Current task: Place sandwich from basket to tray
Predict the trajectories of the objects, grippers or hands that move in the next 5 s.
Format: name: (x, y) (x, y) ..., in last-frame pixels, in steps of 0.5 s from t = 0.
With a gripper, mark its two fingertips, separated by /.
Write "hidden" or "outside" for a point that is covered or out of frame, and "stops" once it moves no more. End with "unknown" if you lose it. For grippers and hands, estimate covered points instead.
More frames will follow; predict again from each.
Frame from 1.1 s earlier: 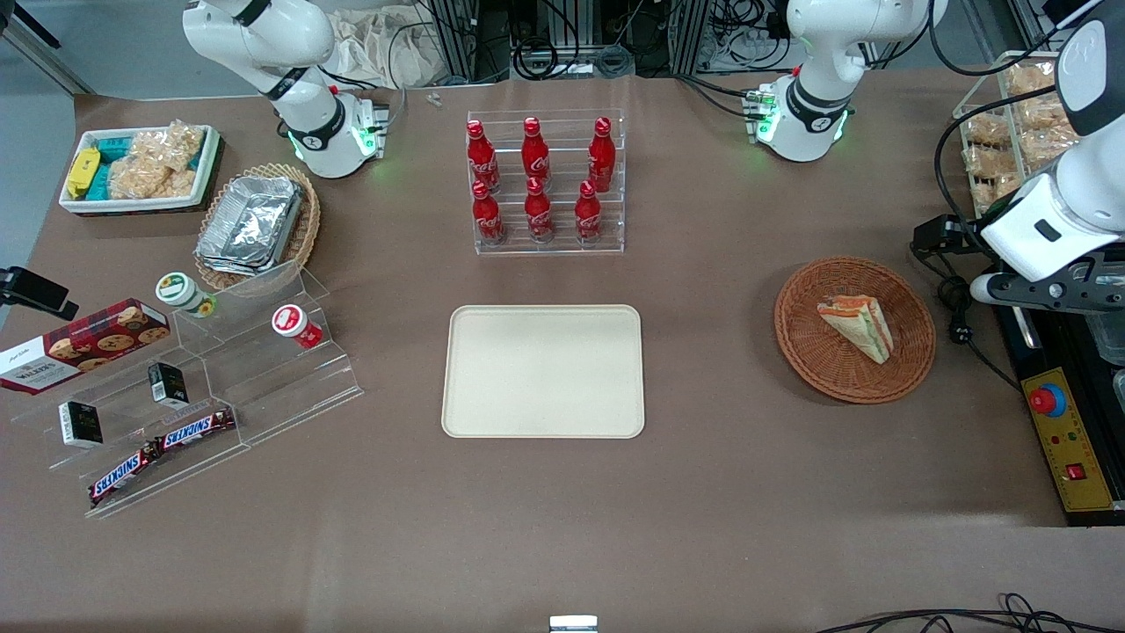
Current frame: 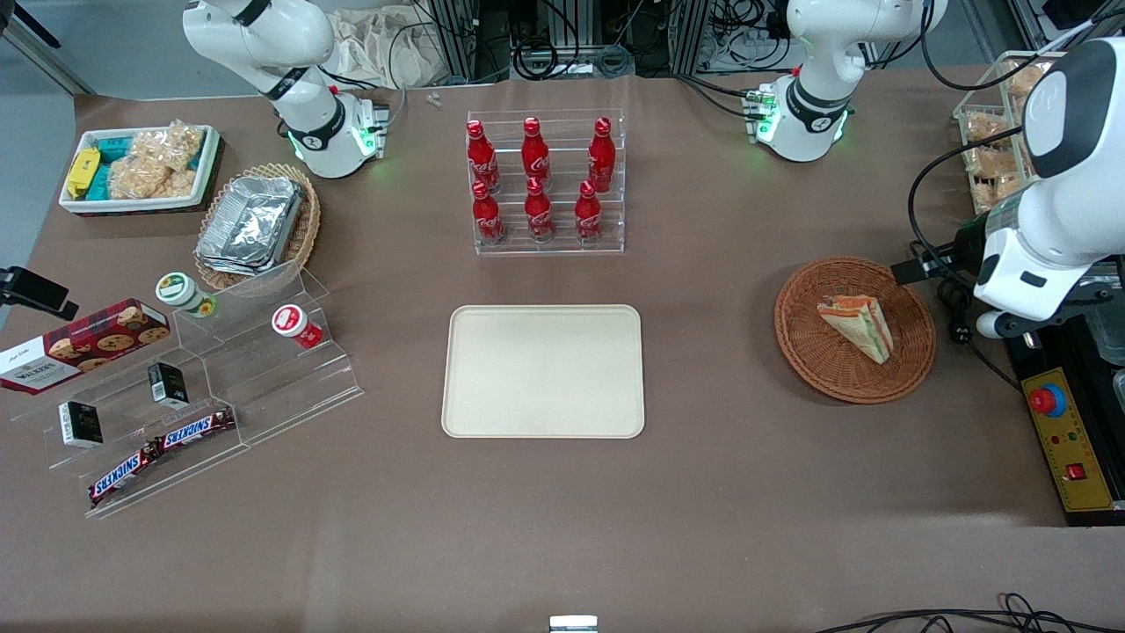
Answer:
wrapped triangular sandwich: (858, 325) (858, 325) (858, 325) (858, 325) (858, 325) (858, 325) (858, 325) (857, 327) (855, 328) (864, 338) (780, 341)
gripper: (902, 282)/(963, 260) (881, 332)/(922, 296) (866, 346)/(893, 306) (858, 347)/(883, 308) (863, 348)/(886, 309) (868, 349)/(890, 308) (870, 344)/(893, 302) (864, 345)/(884, 305) (858, 344)/(869, 318) (879, 345)/(886, 331) (876, 312)/(885, 303)

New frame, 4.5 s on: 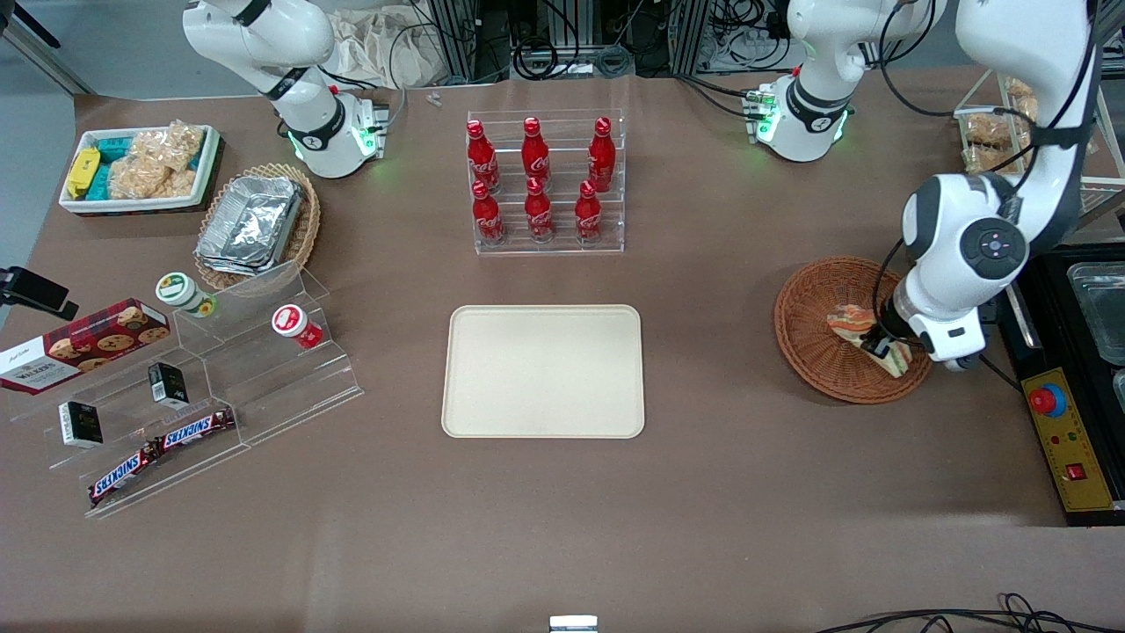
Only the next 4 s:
wrapped triangular sandwich: (870, 338) (787, 340) (703, 343) (626, 360) (605, 373) stops
gripper: (876, 347)/(883, 332) (880, 315)/(887, 305) (726, 295)/(738, 291) (616, 350)/(627, 349) (600, 367)/(610, 367) (591, 377)/(620, 374) (640, 389)/(694, 374) (771, 346)/(834, 339) (873, 293)/(938, 293)

